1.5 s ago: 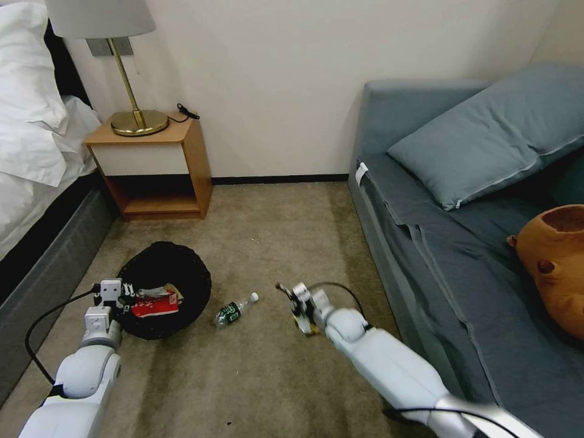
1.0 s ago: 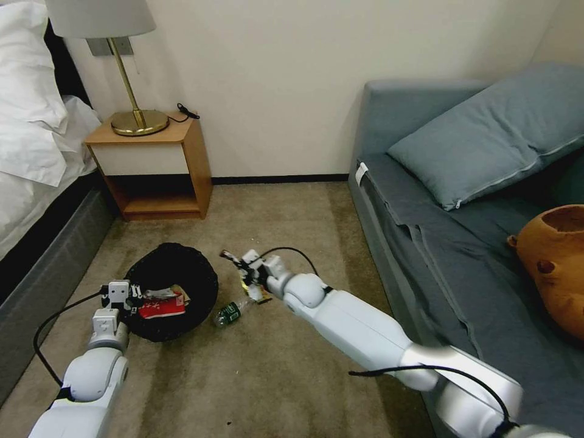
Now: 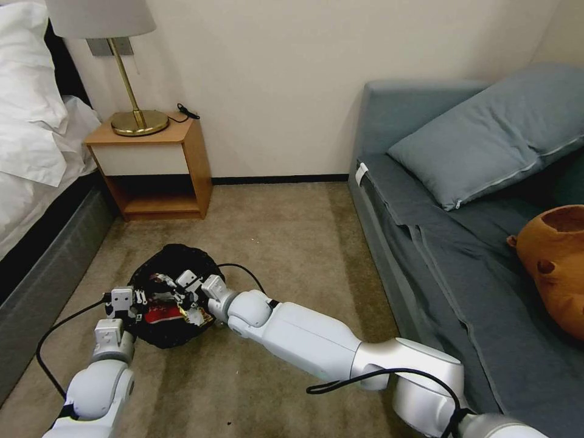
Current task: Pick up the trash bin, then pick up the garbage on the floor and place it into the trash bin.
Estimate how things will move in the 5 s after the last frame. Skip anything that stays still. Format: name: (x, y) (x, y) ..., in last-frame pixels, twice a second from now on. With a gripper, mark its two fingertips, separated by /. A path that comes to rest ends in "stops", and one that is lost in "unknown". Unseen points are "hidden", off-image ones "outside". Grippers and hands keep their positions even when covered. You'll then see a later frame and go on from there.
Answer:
trash bin with black liner: (176, 296) (146, 292) (115, 288) (89, 286) (79, 290) (72, 293) (78, 293) (83, 294) (88, 294) (91, 293) (93, 292)
yellow and white snack wrapper: (192, 309) (169, 302) (147, 294) (128, 289) (120, 292) (115, 295) (120, 296) (124, 296) (128, 297) stops
red snack package: (165, 312) (136, 309) (108, 306) (83, 305) (73, 309) (67, 312) (72, 312) (78, 312) (83, 312) (87, 311) (88, 310)
robot's left gripper: (136, 280)/(138, 280) (122, 285)/(124, 285) (70, 276)/(72, 276) (34, 276)/(37, 276) (6, 284)/(9, 283) (12, 285)/(15, 285) (14, 286)/(17, 285) (27, 285)/(29, 285) (36, 283)/(38, 283) (40, 283)/(43, 282) (42, 281)/(44, 281)
robot's right gripper: (172, 284)/(169, 287) (186, 269)/(168, 286) (216, 255)/(192, 279) (245, 271)/(232, 298) (241, 290)/(235, 320) (231, 297)/(224, 329) (232, 280)/(219, 309) (231, 286)/(219, 316) (230, 293)/(220, 323) (228, 295)/(220, 326) (226, 297)/(218, 329)

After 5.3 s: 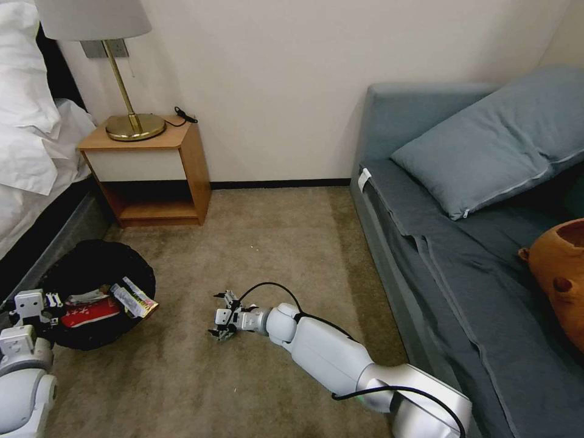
trash bin with black liner: (95, 294) (100, 292) (103, 293) (103, 294) (102, 283) (104, 271) (109, 271) stops
yellow and white snack wrapper: (134, 297) (137, 296) (139, 297) (139, 298) (139, 287) (141, 274) (149, 274) (154, 270) stops
clear plastic bottle with green label: (232, 324) (231, 332) (230, 336) (230, 337) (230, 337) (230, 337) (229, 337) (226, 340) stops
red snack package: (89, 312) (94, 309) (96, 311) (96, 311) (96, 300) (98, 289) (105, 287) (110, 283) stops
robot's left gripper: (45, 283)/(48, 283) (51, 280)/(53, 280) (55, 282)/(58, 282) (54, 282)/(56, 281) (38, 246)/(41, 246) (50, 259)/(53, 259) (56, 259)/(58, 259) (57, 254)/(59, 254) (63, 254)/(65, 254) (53, 257)/(55, 256) (53, 258)/(55, 258)
robot's right gripper: (216, 297)/(211, 330) (221, 299)/(217, 332) (226, 303)/(226, 336) (216, 312)/(223, 344) (226, 321)/(235, 352) (243, 320)/(254, 348) (247, 322)/(257, 350) (237, 326)/(247, 355) (234, 316)/(243, 345) (228, 324)/(235, 355) (224, 328)/(231, 360)

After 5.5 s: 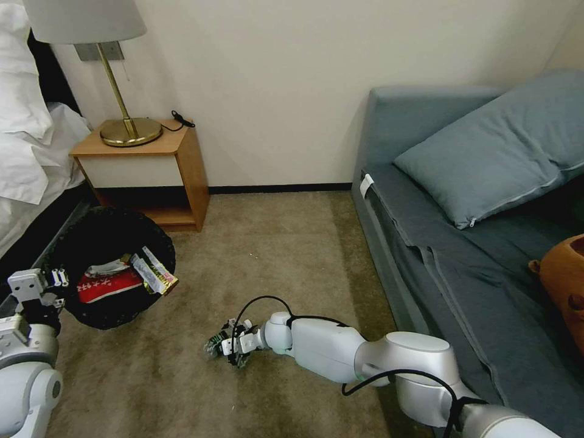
trash bin with black liner: (111, 267) (117, 267) (119, 267) (119, 268) (118, 269) (116, 271) (111, 270) (109, 267) (118, 270) (131, 276) (136, 278)
yellow and white snack wrapper: (153, 271) (159, 272) (161, 271) (161, 272) (161, 272) (159, 274) (154, 272) (150, 266) (157, 266) (171, 275) (174, 280)
clear plastic bottle with green label: (225, 340) (225, 340) (225, 343) (223, 351) (224, 357) (226, 370) (209, 326) (194, 270) (188, 223) (154, 227) (149, 247)
red snack package: (109, 284) (115, 284) (117, 283) (117, 284) (116, 285) (115, 287) (111, 285) (116, 281) (131, 283) (138, 292) (139, 294)
robot's left gripper: (53, 257)/(56, 257) (60, 257)/(62, 256) (63, 256)/(65, 256) (65, 257)/(67, 257) (62, 257)/(64, 257) (60, 261)/(62, 261) (60, 257)/(62, 257) (48, 266)/(51, 266) (71, 273)/(73, 272) (80, 270)/(81, 269) (88, 268)/(90, 268)
robot's right gripper: (223, 330)/(230, 362) (224, 327)/(230, 359) (224, 327)/(228, 360) (224, 334)/(229, 367) (225, 338)/(232, 370) (224, 356)/(229, 378) (221, 344)/(223, 352) (190, 266)/(189, 273) (192, 214)/(190, 220) (174, 218)/(172, 224) (157, 247)/(154, 254)

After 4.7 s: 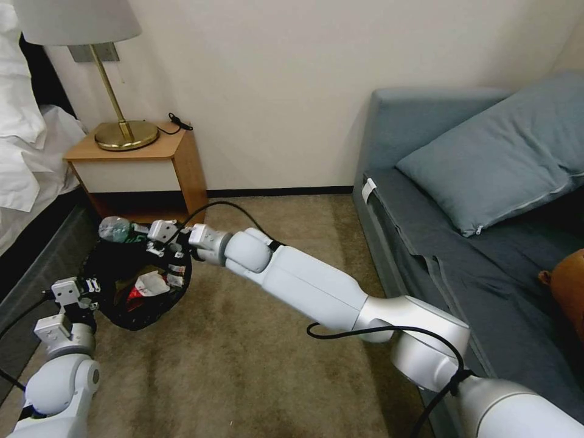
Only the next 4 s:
trash bin with black liner: (135, 276) (137, 279) (146, 281) (142, 287) (131, 292) (120, 297) stops
yellow and white snack wrapper: (174, 276) (173, 283) (183, 291) (185, 291) hidden hidden hidden hidden hidden
clear plastic bottle with green label: (130, 233) (162, 257) (180, 273) (171, 278) (143, 289) (116, 299) stops
red snack package: (140, 292) (138, 296) (152, 300) (156, 308) hidden hidden hidden hidden hidden
robot's left gripper: (87, 269)/(89, 269) (89, 270)/(91, 270) (102, 274)/(103, 273) (93, 292)/(95, 291) (78, 303)/(79, 302) (77, 308)/(82, 300) (41, 309)/(69, 285) (53, 249)/(106, 242) (161, 253)/(200, 259)
robot's right gripper: (141, 230)/(138, 237) (168, 253)/(161, 267) (167, 231)/(149, 261) (191, 159)/(161, 185) (225, 161)/(193, 182) (242, 180)/(211, 200) (245, 188)/(213, 204) (276, 209)/(243, 214) (326, 249)/(294, 247)

